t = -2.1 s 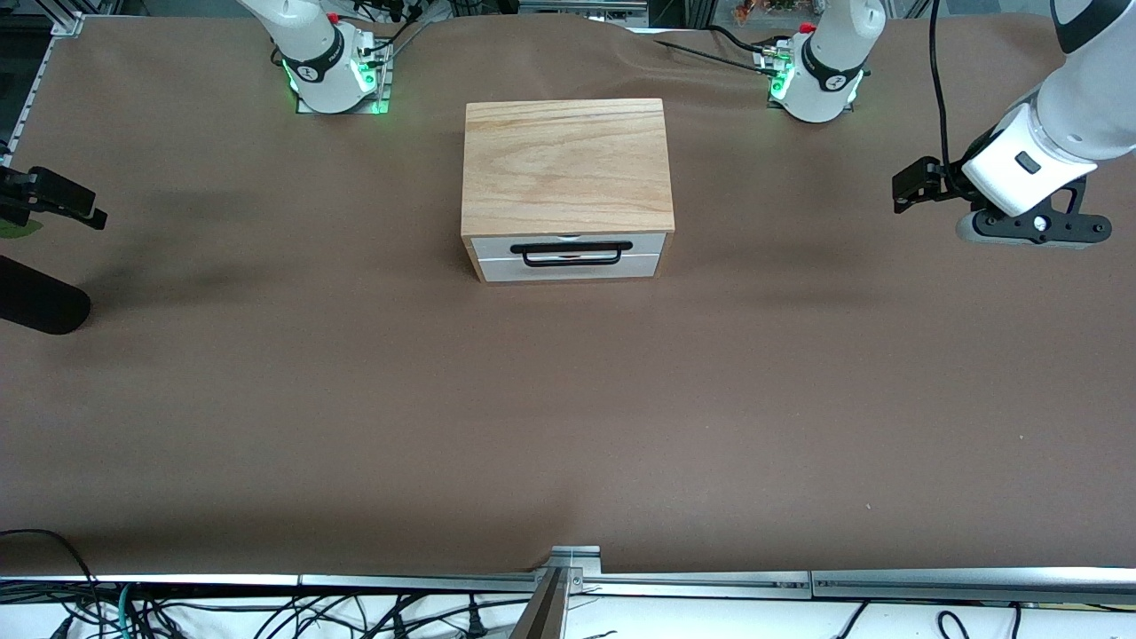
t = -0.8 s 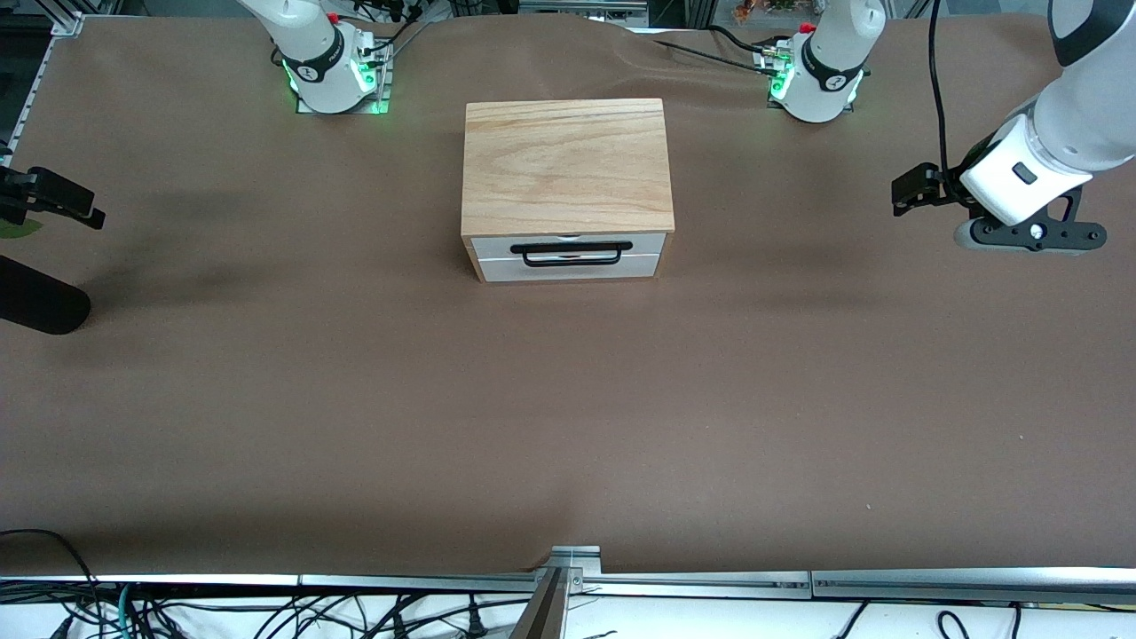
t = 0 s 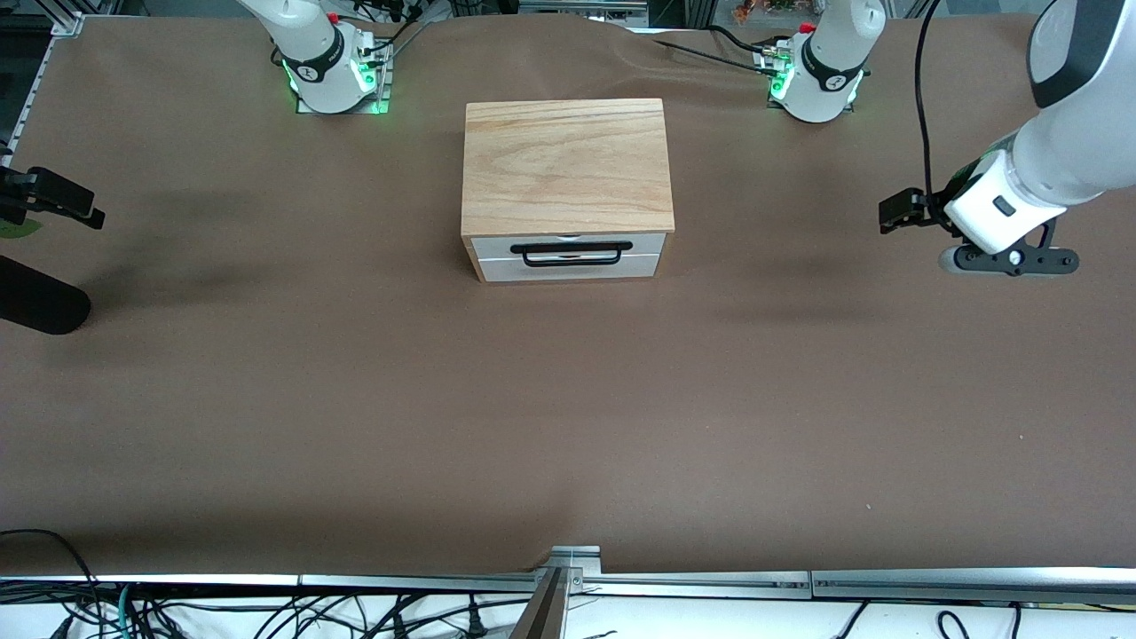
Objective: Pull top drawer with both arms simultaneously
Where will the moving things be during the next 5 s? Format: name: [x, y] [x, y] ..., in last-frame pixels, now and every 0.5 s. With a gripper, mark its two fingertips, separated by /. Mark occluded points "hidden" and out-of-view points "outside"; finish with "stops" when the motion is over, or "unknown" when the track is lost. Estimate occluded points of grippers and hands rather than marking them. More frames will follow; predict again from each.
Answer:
robot's left gripper: [885, 225]/[950, 228] [856, 254]/[914, 255] [834, 283]/[887, 283] [804, 294]/[849, 291] [760, 291]/[792, 294] [715, 280]/[726, 294] [680, 264]/[675, 289] [639, 253]/[633, 274] [615, 247]/[612, 263] [606, 250]/[605, 258] [604, 251]/[603, 255]
robot's right gripper: [26, 218]/[98, 222] [28, 219]/[101, 222] [95, 248]/[164, 245] [212, 274]/[257, 264] [323, 312]/[348, 306] [414, 308]/[427, 294] [469, 296]/[479, 275] [511, 292]/[515, 268] [515, 275]/[515, 250] [531, 272]/[528, 248] [539, 268]/[537, 248]

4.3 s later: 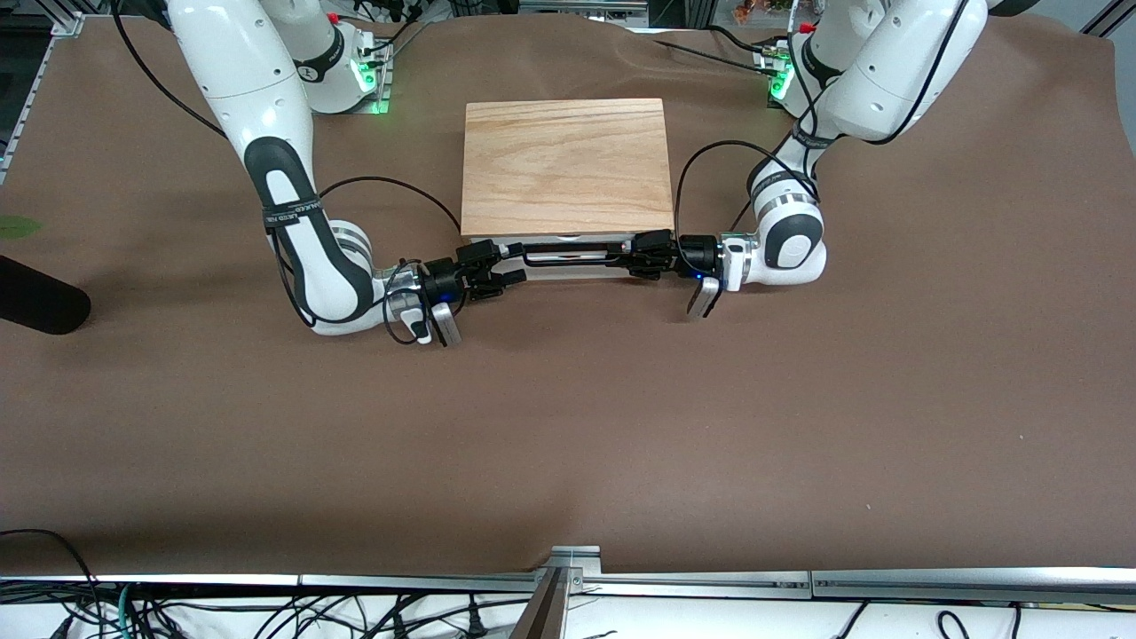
wooden drawer with white front and black handle: [568, 186] [568, 186] [568, 186] [568, 186] [568, 186] [568, 186] [568, 186] [568, 188] [568, 197] [569, 213] [570, 231]
robot's left gripper: [608, 249]/[606, 261] [604, 251]/[603, 255] [604, 251]/[603, 255] [604, 251]/[603, 255] [604, 251]/[603, 255] [604, 251]/[603, 255] [604, 251]/[603, 255] [605, 251]/[604, 255] [606, 259]/[605, 263] [606, 277]/[606, 281] [608, 297]/[608, 300]
robot's right gripper: [526, 272]/[524, 248] [535, 269]/[533, 248] [544, 263]/[542, 247] [542, 263]/[541, 252] [538, 266]/[537, 258] [539, 263]/[538, 258] [539, 263]/[538, 258] [539, 264]/[539, 260] [540, 273]/[540, 268] [541, 291]/[540, 286] [541, 310]/[541, 306]

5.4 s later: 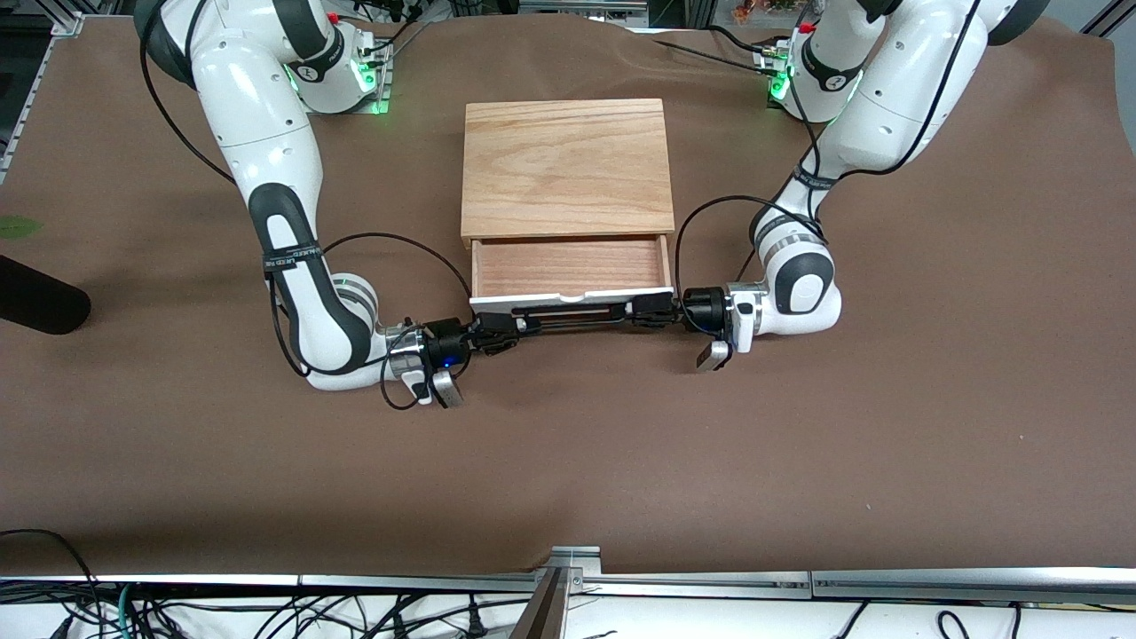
wooden drawer with white front and black handle: [570, 247] [572, 263] [572, 272] stops
robot's left gripper: [609, 311]/[609, 314] [611, 327]/[611, 329] [612, 339]/[611, 341] [615, 342]/[615, 344] [646, 365]/[642, 367] [699, 363]/[699, 369] [777, 296]/[797, 308] [857, 210]/[908, 224] [900, 181]/[970, 184] [946, 189]/[1019, 186] [949, 203]/[1021, 195]
robot's right gripper: [542, 326]/[542, 322] [543, 342]/[543, 339] [543, 355]/[543, 351] [497, 389]/[496, 375] [464, 399]/[468, 381] [395, 400]/[414, 385] [351, 397]/[386, 390] [280, 386]/[336, 381] [97, 320]/[164, 324] [37, 258]/[112, 262] [88, 241]/[159, 248]

